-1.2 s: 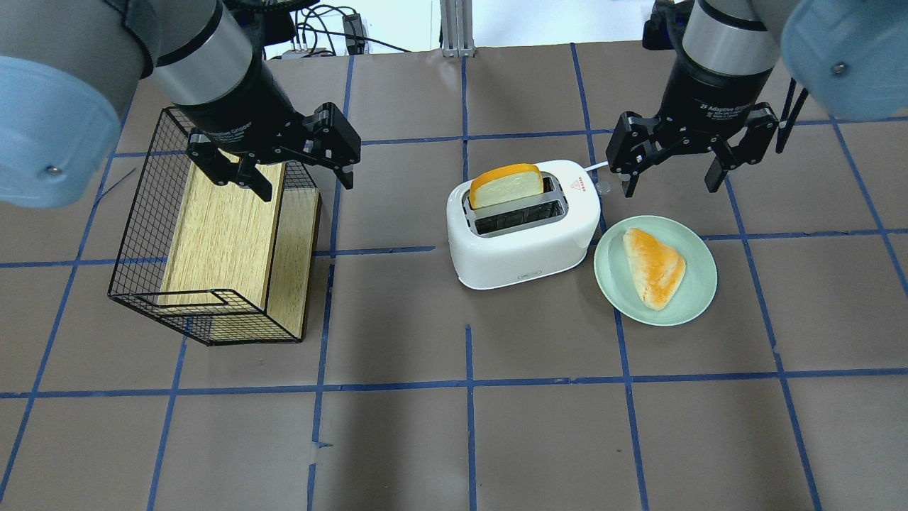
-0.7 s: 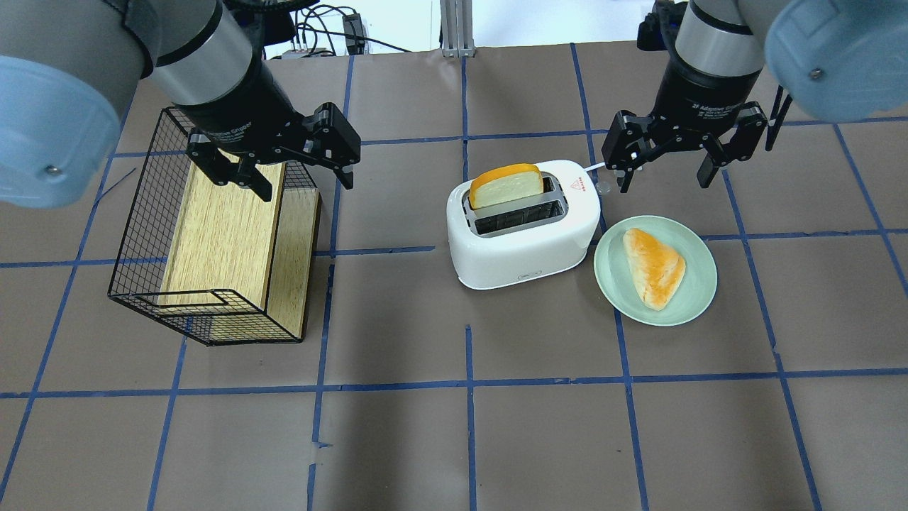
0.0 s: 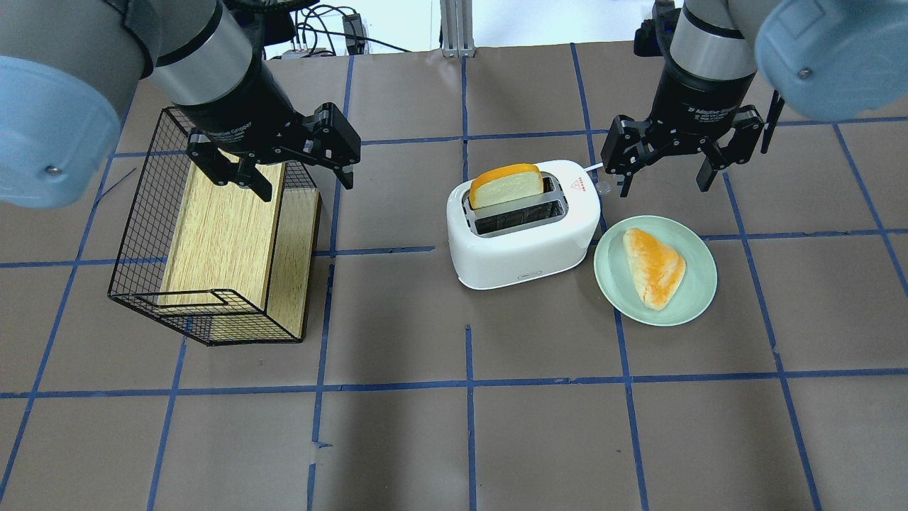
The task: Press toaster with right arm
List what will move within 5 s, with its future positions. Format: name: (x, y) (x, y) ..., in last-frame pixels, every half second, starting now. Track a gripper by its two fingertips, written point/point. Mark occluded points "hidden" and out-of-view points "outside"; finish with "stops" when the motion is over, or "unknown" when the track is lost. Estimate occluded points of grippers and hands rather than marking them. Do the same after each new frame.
right gripper: (624, 196)/(702, 190) (632, 191)/(702, 184) (640, 187)/(701, 179) (671, 171)/(697, 167) (668, 152)/(675, 154) (656, 156)/(663, 159) (650, 171)/(658, 173) (644, 175)/(652, 178) (637, 176)/(646, 179) (621, 184)/(629, 186) (609, 195)/(618, 198)

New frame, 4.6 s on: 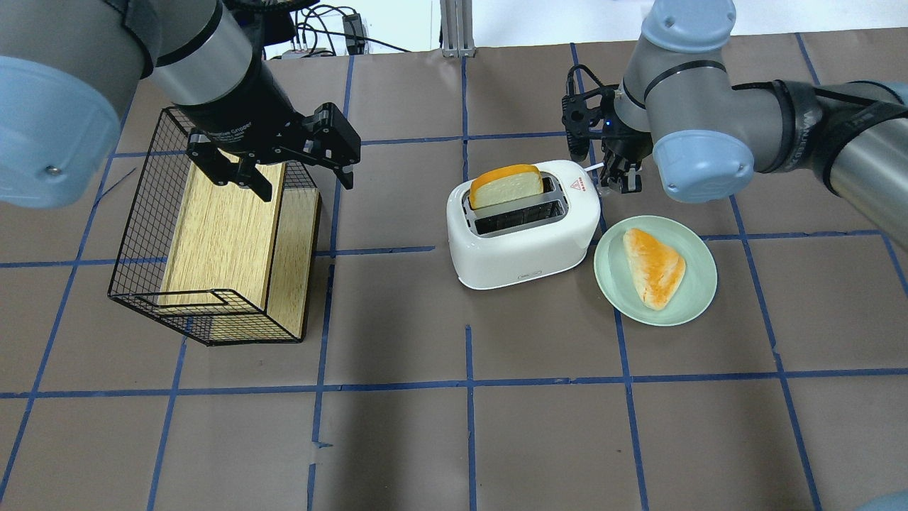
right gripper: (614, 187)/(623, 190) (608, 197)/(617, 199) (607, 202)/(616, 203) (606, 206)/(614, 208) (604, 207)/(613, 209) (614, 184)/(622, 186) (629, 159)/(637, 160) (647, 151)/(654, 152) (642, 162)/(655, 159) (635, 177)/(667, 165) (637, 172)/(701, 158)

